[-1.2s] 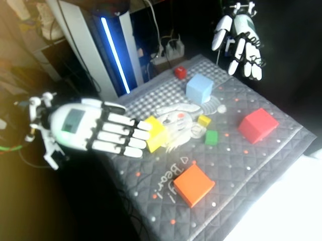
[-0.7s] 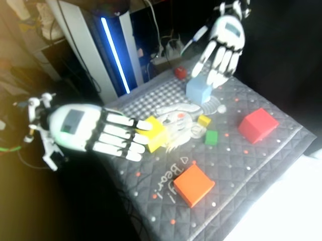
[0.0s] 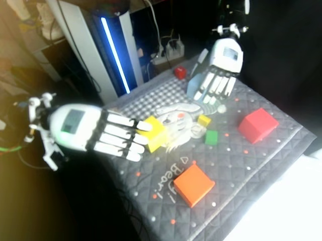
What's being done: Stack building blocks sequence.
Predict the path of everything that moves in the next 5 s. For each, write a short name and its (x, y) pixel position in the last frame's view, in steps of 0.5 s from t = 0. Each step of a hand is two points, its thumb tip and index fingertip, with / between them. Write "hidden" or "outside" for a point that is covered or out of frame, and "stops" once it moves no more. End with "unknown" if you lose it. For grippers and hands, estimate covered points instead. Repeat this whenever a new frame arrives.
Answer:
light blue cube: (200, 88) (227, 82) (241, 91) (256, 101) (270, 110) (272, 112) stops
left hand: (119, 117)/(152, 127) (119, 117)/(151, 129) (120, 118)/(152, 128) (120, 118)/(152, 127) (120, 118)/(153, 127) (120, 118)/(153, 127) (121, 119)/(153, 127) (127, 120)/(161, 125) (133, 121)/(169, 123) (139, 122)/(177, 121) (141, 126)/(178, 129)
right hand: (190, 76)/(196, 100) (213, 72)/(226, 92) (226, 82)/(244, 102) (239, 92)/(262, 113) (252, 101)/(280, 124) (251, 103)/(294, 131) (250, 104)/(300, 133) (235, 89)/(286, 106) (220, 73)/(272, 80) (205, 57)/(259, 54) (206, 58)/(259, 56)

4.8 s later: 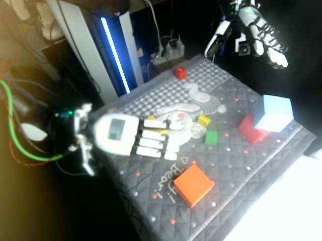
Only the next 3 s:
large yellow cube: (152, 134) (152, 133) (185, 154) (198, 169) (198, 176) (201, 177) (202, 178)
left hand: (141, 126)/(183, 126) (142, 127)/(171, 133) (170, 147)/(212, 153) (182, 162)/(231, 185) (181, 166)/(232, 185) (182, 165)/(245, 174) (183, 164)/(253, 167)
right hand: (206, 57)/(261, 54) (205, 59)/(258, 60) (205, 63)/(256, 66) (205, 64)/(253, 68) stops

